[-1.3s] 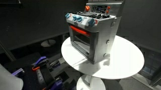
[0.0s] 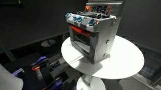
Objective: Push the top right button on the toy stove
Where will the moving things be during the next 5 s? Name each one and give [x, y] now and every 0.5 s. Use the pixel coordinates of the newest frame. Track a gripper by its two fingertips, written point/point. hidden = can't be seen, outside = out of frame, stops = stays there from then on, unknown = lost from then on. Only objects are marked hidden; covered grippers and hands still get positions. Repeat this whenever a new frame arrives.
robot gripper: outside outside outside outside [97, 1]/[111, 0] [100, 4]/[114, 2] [105, 7]/[118, 5] [108, 7]/[120, 5] [108, 8]/[120, 6] [107, 8]/[119, 6] [106, 7]/[118, 5]

